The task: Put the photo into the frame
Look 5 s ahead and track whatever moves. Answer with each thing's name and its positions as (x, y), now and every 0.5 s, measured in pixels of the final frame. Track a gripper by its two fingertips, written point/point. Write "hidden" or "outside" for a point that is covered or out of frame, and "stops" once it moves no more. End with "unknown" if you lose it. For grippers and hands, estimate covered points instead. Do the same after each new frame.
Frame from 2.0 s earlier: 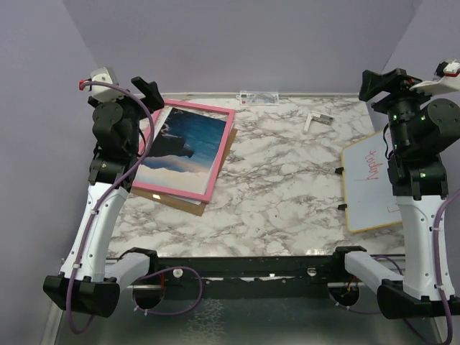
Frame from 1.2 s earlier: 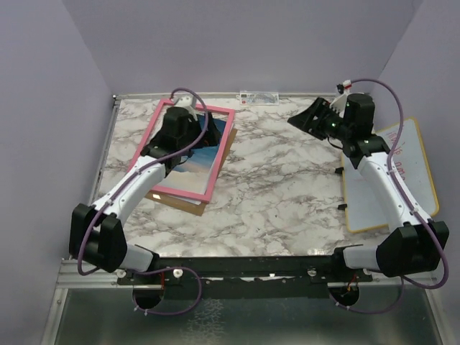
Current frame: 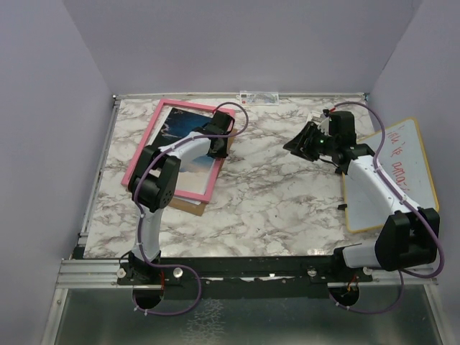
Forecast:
pink picture frame: (182, 148) (180, 149) (181, 147) (179, 147) (177, 147) (175, 146) (182, 134) (242, 128) (264, 139) (287, 150) (298, 146)
seascape photo: (181, 154) (182, 155) (185, 161) stops
robot's left gripper: (218, 156)/(222, 156) (218, 153)/(222, 153) (217, 141)/(221, 141) (216, 140)/(220, 140) (211, 139)/(216, 138) (186, 125)/(208, 118) (181, 113)/(206, 107) (193, 109)/(216, 104) (190, 116)/(213, 111) (188, 130)/(211, 126) (188, 135)/(211, 132)
robot's right gripper: (285, 147)/(292, 151) (275, 150)/(285, 159) (229, 157)/(240, 166) (213, 159)/(218, 166) (208, 162)/(209, 164) (206, 159)/(208, 161) (216, 147)/(217, 149) (266, 145)/(268, 146) (289, 157)/(292, 158) (310, 154)/(314, 155) (324, 142)/(329, 143)

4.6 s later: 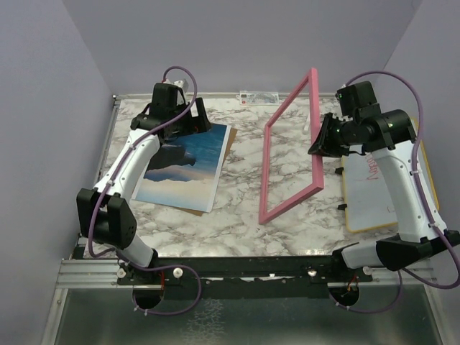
pink picture frame: (290, 152) (300, 146) (305, 139) (291, 132) (282, 134) (280, 141) (278, 145) (278, 149) (279, 155) (280, 158) (278, 161)
robot's left gripper: (188, 131)/(211, 127) (188, 135)/(211, 131) (189, 124)/(212, 120) (180, 118)/(203, 111) (202, 110)/(220, 100) (229, 122)/(241, 110) (235, 140)/(248, 132) (244, 140)/(247, 138) (241, 150)/(245, 149) (239, 161)/(243, 160) (235, 156)/(239, 155)
robot's right gripper: (314, 152)/(318, 153) (325, 141)/(330, 142) (318, 131)/(323, 132) (286, 126)/(291, 125) (259, 133)/(264, 132) (252, 153)/(256, 153) (246, 164)/(249, 164) (241, 166)/(252, 167) (260, 162)/(274, 165) (272, 178)/(283, 180) (271, 199)/(280, 201)

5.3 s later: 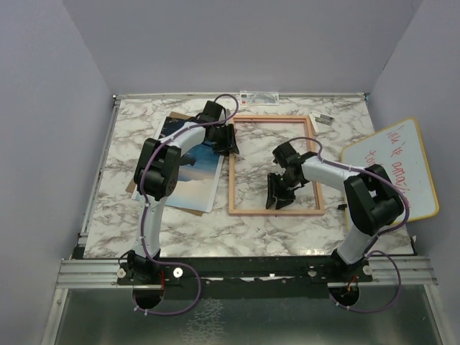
seascape photo: (185, 162) (178, 164) (178, 164) (178, 164) (178, 164) (175, 164) stops
brown backing board: (184, 161) (179, 160) (179, 160) (179, 160) (179, 160) (177, 160) stops
clear plastic pane: (185, 162) (178, 162) (178, 162) (178, 162) (178, 162) (176, 162) stops
robot's left gripper: (230, 154)/(238, 153) (222, 153)/(237, 150) (181, 129)/(202, 125) (150, 140)/(171, 133) (145, 153)/(166, 145) (137, 157)/(156, 147) (125, 164)/(141, 154) (120, 173)/(136, 162) (129, 150)/(145, 139) (170, 142)/(186, 136) (174, 145)/(190, 140)
robot's right gripper: (267, 207)/(276, 208) (269, 213)/(278, 214) (239, 157)/(248, 159) (206, 154)/(214, 157) (212, 161)/(222, 164) (209, 161)/(216, 164) (204, 164)/(211, 166) (213, 149)/(223, 152) (218, 143)/(227, 146) (217, 143)/(224, 147) (216, 147)/(220, 149)

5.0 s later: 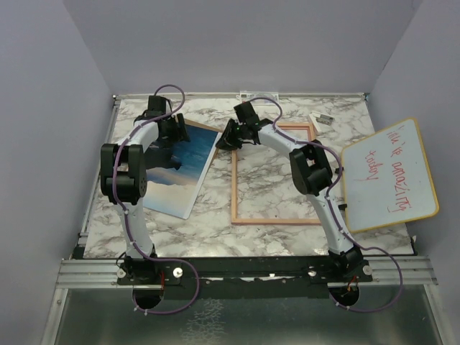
seascape photo: (172, 165) (172, 165) (172, 165) (172, 165) (172, 165) (172, 165) (171, 165) (170, 165) (171, 167) (176, 172) (187, 174)
brown backing board: (173, 161) (173, 161) (173, 161) (173, 161) (173, 161) (173, 161) (173, 161) (172, 161) (173, 163) (177, 168) (181, 169)
clear plastic pane: (172, 164) (172, 164) (172, 164) (172, 164) (172, 164) (172, 164) (172, 164) (171, 164) (172, 166) (176, 171) (186, 172)
robot's left gripper: (174, 145)/(190, 140) (174, 158)/(189, 154) (177, 168)/(191, 162) (166, 157)/(184, 151) (143, 126)/(163, 119) (147, 123)/(159, 117) (150, 122)/(157, 116) (154, 120)/(158, 114) (156, 123)/(158, 120) (150, 128)/(158, 121) (177, 132)/(185, 127)
robot's right gripper: (216, 147)/(220, 149) (218, 150)/(224, 153) (217, 166)/(223, 169) (203, 179)/(210, 182) (210, 155)/(218, 159) (209, 145)/(217, 147) (208, 153)/(215, 156) (208, 153)/(215, 156) (210, 157)/(217, 160) (219, 134)/(230, 137) (218, 121)/(227, 122)

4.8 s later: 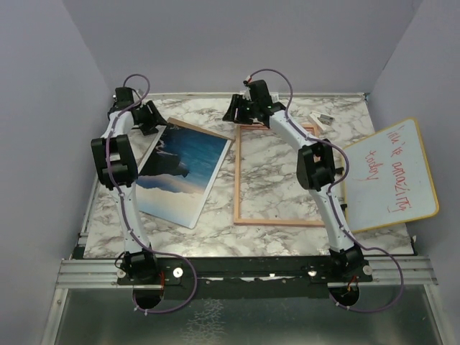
pink picture frame: (280, 173) (290, 174) (297, 174) stops
seascape photo: (180, 173) (197, 174) (209, 175) (207, 176) (199, 180) (192, 181) (185, 181) (181, 182) (178, 180) (177, 178) (178, 173)
clear plastic pane: (180, 172) (195, 173) (206, 173) (204, 174) (198, 177) (192, 177) (186, 177) (183, 177) (182, 176) (183, 173) (185, 167)
robot's left gripper: (159, 130)/(168, 124) (177, 134)/(187, 129) (177, 137)/(189, 132) (187, 162)/(196, 157) (171, 161)/(181, 155) (165, 154)/(174, 149) (166, 152)/(176, 147) (182, 161)/(190, 157) (182, 166)/(189, 163) (182, 166)/(189, 162) (171, 150)/(188, 143)
robot's right gripper: (222, 121)/(233, 123) (218, 124)/(228, 124) (225, 123)/(236, 124) (230, 128)/(240, 129) (229, 140)/(238, 141) (227, 156)/(234, 158) (231, 165)/(241, 167) (231, 168)/(240, 171) (228, 174)/(233, 176) (227, 173)/(227, 173) (226, 154)/(226, 154)

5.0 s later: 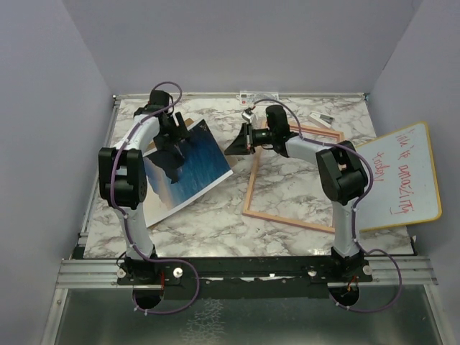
seascape photo: (178, 172) (176, 170) (177, 172) (176, 172) (175, 172) (174, 173) (173, 174) (172, 176) (171, 175) (177, 190) (179, 193)
clear plastic pane: (185, 167) (196, 159) (215, 154) (231, 150) (236, 149) (239, 149) (239, 148) (239, 147) (235, 129) (231, 107) (223, 94)
robot's left gripper: (170, 150)/(188, 142) (155, 140)/(176, 131) (164, 131)/(183, 121) (204, 102)/(221, 98) (233, 105)/(240, 103) (241, 105)/(241, 105) (242, 108)/(242, 108) (241, 101)/(241, 101) (236, 77)/(236, 77) (227, 44)/(227, 44) (204, 28)/(204, 28)
robot's right gripper: (226, 153)/(226, 154) (236, 143)/(236, 143) (262, 132)/(262, 132) (277, 136)/(277, 136) (279, 132)/(279, 132) (280, 126)/(280, 126) (283, 124)/(283, 124) (293, 114)/(303, 120) (316, 114)/(330, 125) (293, 146)/(305, 157) (257, 157)/(268, 164)

